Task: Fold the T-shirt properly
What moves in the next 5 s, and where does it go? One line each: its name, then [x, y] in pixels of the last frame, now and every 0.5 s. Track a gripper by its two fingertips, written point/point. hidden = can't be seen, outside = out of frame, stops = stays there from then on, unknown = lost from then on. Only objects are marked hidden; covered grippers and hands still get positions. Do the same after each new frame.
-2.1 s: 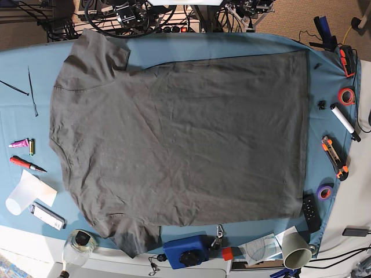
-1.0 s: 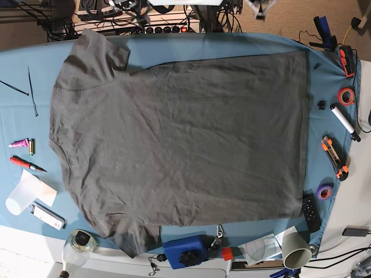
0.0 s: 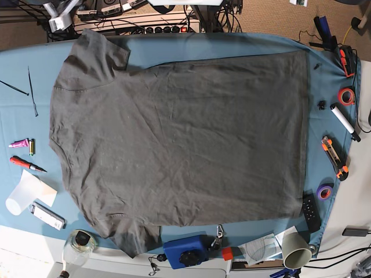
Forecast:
robot's left gripper: outside [283, 14]/[283, 14] [287, 18]/[277, 16] [290, 35]/[273, 31] [292, 39]/[275, 35] [292, 40]/[275, 36] [293, 45]/[275, 42] [295, 63]/[277, 63] [301, 66]/[285, 70] [325, 65]/[313, 72] [304, 62]/[293, 68]
robot's right gripper: outside [78, 18]/[62, 23] [79, 29]/[63, 32] [67, 47]/[54, 46] [51, 48]/[44, 46] [75, 53]/[67, 52] [93, 55]/[85, 54] [98, 55]/[91, 54] [99, 54]/[92, 53] stops

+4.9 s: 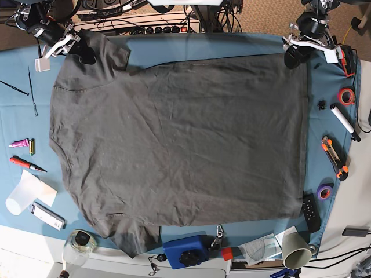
dark grey T-shirt: [177, 141] [177, 141] [177, 141] [177, 141] [176, 142] [176, 142] [175, 142] [175, 143] [176, 142] [176, 139] [174, 129]
robot's left gripper: [302, 63]/[292, 69] [307, 65]/[296, 71] [318, 64]/[306, 70] [308, 65]/[298, 71] [297, 65]/[292, 68] [309, 67]/[299, 72] [299, 65]/[288, 70] [280, 71]/[275, 73] [287, 72]/[286, 72] [303, 67]/[302, 67] [312, 53]/[311, 53]
robot's right gripper: [99, 52]/[92, 51] [99, 52]/[92, 51] [99, 52]/[92, 51] [99, 52]/[92, 51] [99, 53]/[92, 53] [99, 54]/[92, 53] [99, 54]/[92, 53] [99, 54]/[93, 53] [96, 51]/[96, 51] [81, 57]/[80, 57] [71, 38]/[71, 38]

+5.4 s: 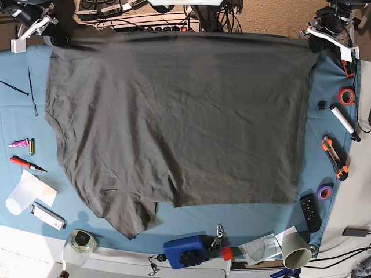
dark grey T-shirt: [172, 120] [172, 122] [171, 132] [170, 136] [169, 140] [169, 143] [169, 145] [169, 148] stops
robot's left gripper: [317, 52]/[316, 52] [320, 61]/[319, 61] [315, 71]/[314, 71] [319, 86]/[318, 86] [328, 99]/[326, 99] [315, 113]/[314, 113] [317, 121]/[315, 121] [298, 129]/[297, 128] [307, 126]/[306, 126] [305, 136]/[304, 136] [302, 137]/[300, 137]
robot's right gripper: [68, 37]/[68, 37] [67, 50]/[67, 50] [67, 67]/[66, 67] [65, 70]/[65, 69] [73, 79]/[73, 79] [66, 88]/[66, 88] [64, 92]/[63, 92] [62, 93]/[61, 93] [61, 92]/[61, 92] [60, 95]/[60, 95] [66, 105]/[66, 105]

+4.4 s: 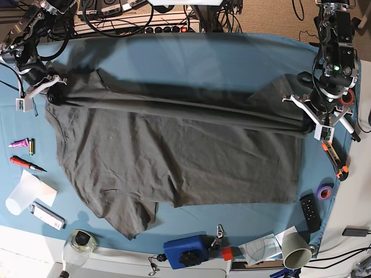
robot's left gripper: [307, 133]/[306, 133] [301, 134]/[300, 134] [287, 142]/[286, 142] [290, 152]/[289, 152] [300, 154]/[287, 151] [301, 117]/[288, 114] [297, 117]/[284, 114] [284, 105]/[271, 104] [279, 101]/[278, 101] [285, 114]/[284, 114] [286, 141]/[286, 141]
robot's right gripper: [61, 94]/[60, 93] [67, 99]/[66, 99] [68, 116]/[67, 115] [71, 126]/[70, 126] [78, 130]/[70, 128] [69, 130]/[61, 129] stops

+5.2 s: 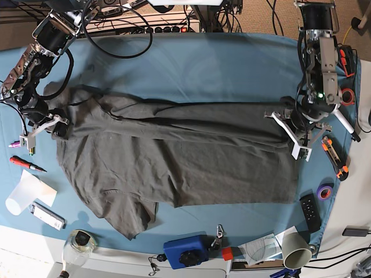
robot's left gripper: [284, 143]/[283, 143] [294, 150]/[280, 147] [292, 134]/[278, 131] [299, 122]/[283, 121] [295, 117]/[279, 117] [295, 117]/[279, 117] [294, 117]/[279, 117] [294, 117]/[279, 117] [294, 117]/[279, 117] [287, 117]/[286, 117] [290, 116]/[289, 116]
robot's right gripper: [68, 128]/[60, 126] [68, 128]/[60, 126] [67, 127]/[59, 126] [67, 127]/[59, 125] [64, 136]/[58, 134] [45, 133]/[39, 131] [34, 116]/[28, 113] [51, 99]/[47, 95] [69, 105]/[65, 103] [67, 104]/[66, 103] [59, 110]/[58, 110]

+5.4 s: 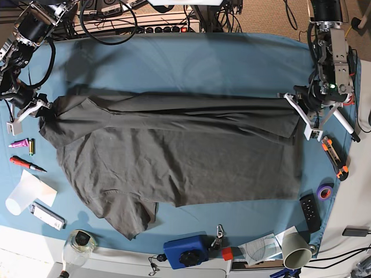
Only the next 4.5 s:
dark grey T-shirt: [169, 151] [170, 144] [175, 127] [177, 119] stops
robot's left gripper: [298, 114]/[297, 114] [301, 103]/[300, 103] [315, 85]/[313, 85] [314, 71]/[313, 71] [315, 69]/[314, 69] [325, 76]/[316, 74] [328, 78]/[319, 75] [333, 80]/[323, 78] [338, 76]/[318, 71] [340, 84]/[319, 79]
robot's right gripper: [56, 114]/[54, 113] [57, 97]/[55, 97] [58, 77]/[57, 77] [62, 62]/[60, 62] [61, 62]/[60, 62] [64, 65]/[59, 64] [56, 72]/[51, 72] stops

